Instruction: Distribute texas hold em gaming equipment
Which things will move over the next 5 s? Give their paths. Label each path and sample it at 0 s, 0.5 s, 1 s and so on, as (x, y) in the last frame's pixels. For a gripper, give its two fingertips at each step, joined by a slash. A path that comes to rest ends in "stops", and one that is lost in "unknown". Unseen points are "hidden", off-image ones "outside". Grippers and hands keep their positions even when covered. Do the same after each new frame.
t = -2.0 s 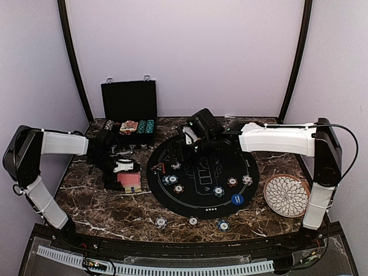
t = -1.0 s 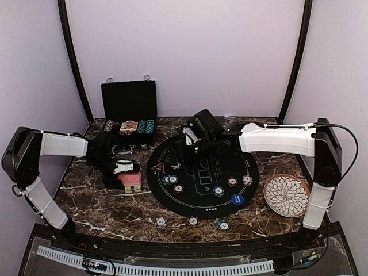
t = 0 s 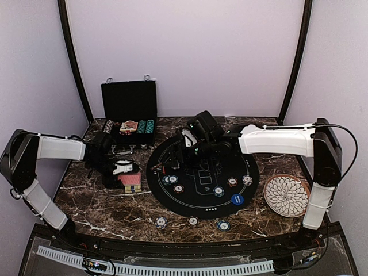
red-backed card deck: (129, 180) (130, 174) (133, 169) (136, 166) stops
red-backed playing card: (129, 179) (130, 173) (133, 168) (136, 165) (137, 163) stops
robot's left gripper: (123, 173)/(123, 188) (123, 168)/(123, 183) (128, 165)/(128, 180) (131, 161)/(131, 176) (132, 158)/(132, 174) (133, 159)/(133, 174) (134, 155)/(135, 178) (141, 158)/(140, 179) (141, 158)/(141, 174) (141, 156)/(142, 172) (139, 159)/(139, 175)
robot's right gripper: (162, 164)/(179, 167) (158, 166)/(174, 169) (144, 160)/(158, 168) (142, 160)/(154, 168) (141, 160)/(150, 168) (140, 160)/(143, 163) (141, 163)/(142, 165) (140, 162)/(141, 164) (141, 162)/(143, 164) (138, 157)/(144, 167) (139, 161)/(145, 169)

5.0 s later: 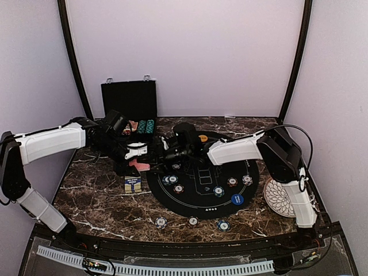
red-backed playing card: (139, 164) (141, 167) (141, 167) (141, 167) (141, 167) (145, 168) (166, 150) (165, 148) (164, 152) (163, 156) (164, 157)
robot's left gripper: (139, 160)/(139, 175) (138, 162)/(138, 177) (138, 162)/(138, 177) (137, 162)/(137, 178) (137, 164)/(137, 179) (136, 164)/(136, 179) stops
robot's right gripper: (139, 161)/(146, 169) (142, 163)/(149, 170) (145, 162)/(151, 170) (147, 163)/(150, 167) (148, 165)/(149, 167) (154, 167)/(154, 167) (175, 151)/(175, 151) (173, 149)/(173, 149) (168, 152)/(168, 152) (168, 154)/(173, 157) (172, 147)/(182, 152)

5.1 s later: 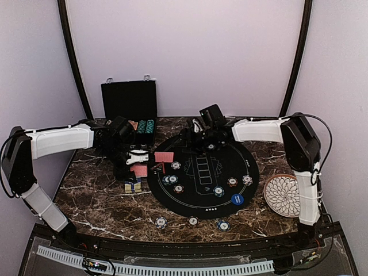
red-backed card deck: (137, 171) (140, 163) (140, 163) (141, 161) (141, 161) (140, 163) stops
red-backed playing card: (137, 170) (141, 163) (141, 162) (141, 161) (141, 161) (144, 162) (152, 159) (162, 153) (187, 138) (200, 135) (202, 138)
robot's left gripper: (135, 166)/(135, 181) (138, 161)/(139, 176) (139, 161)/(140, 176) (139, 159)/(140, 174) (140, 159)/(141, 174) (138, 162)/(138, 176) stops
robot's right gripper: (172, 145)/(182, 152) (154, 158)/(163, 166) (149, 160)/(156, 170) (145, 159)/(149, 168) (140, 158)/(144, 168) (146, 161)/(150, 169) (153, 160)/(155, 164) (157, 159)/(157, 159) (193, 136)/(193, 136) (204, 133)/(204, 133) (203, 133)/(208, 136)

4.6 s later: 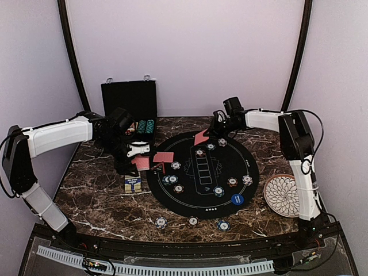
red-backed playing card: (140, 163) (139, 164) (140, 163) (141, 161) (142, 157) (143, 156) (143, 157) (143, 157) (145, 158) (148, 159) (162, 161)
robot's right gripper: (204, 135)/(204, 135) (203, 133)/(210, 137) (205, 119)/(217, 125) (176, 163)/(186, 171) (160, 158)/(165, 168) (152, 158)/(157, 168) (148, 156)/(153, 166) (140, 159)/(145, 170) (143, 160)/(148, 169) (151, 159)/(154, 165) (153, 160)/(154, 162)

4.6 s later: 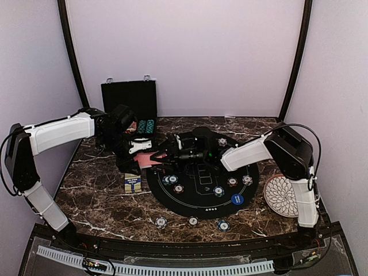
red-backed playing card: (149, 159) (168, 163) (186, 166) (203, 172) (207, 183) (209, 190) stops
robot's right gripper: (152, 159)/(154, 164) (155, 161)/(155, 162) (173, 157)/(173, 157) (208, 178)/(208, 178) (212, 186)/(217, 190) (216, 176)/(227, 180) (170, 163)/(178, 172) (154, 162)/(159, 172) (147, 161)/(153, 171) (140, 161)/(145, 172) (142, 163)/(147, 172)

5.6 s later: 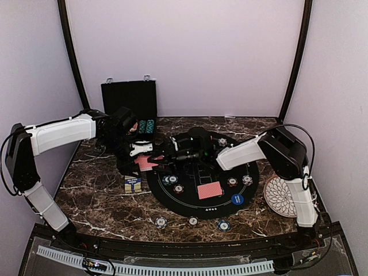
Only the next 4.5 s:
red-backed playing card: (147, 162) (147, 162) (148, 161) (168, 150) (164, 144) (162, 146) (161, 153) stops
robot's right gripper: (149, 161)/(152, 167) (153, 160)/(154, 162) (155, 159)/(155, 159) (181, 151)/(181, 151) (172, 142)/(172, 142) (165, 146)/(166, 147) (168, 152)/(172, 155) (165, 135)/(179, 144) (169, 156)/(184, 167) (168, 161)/(180, 174)

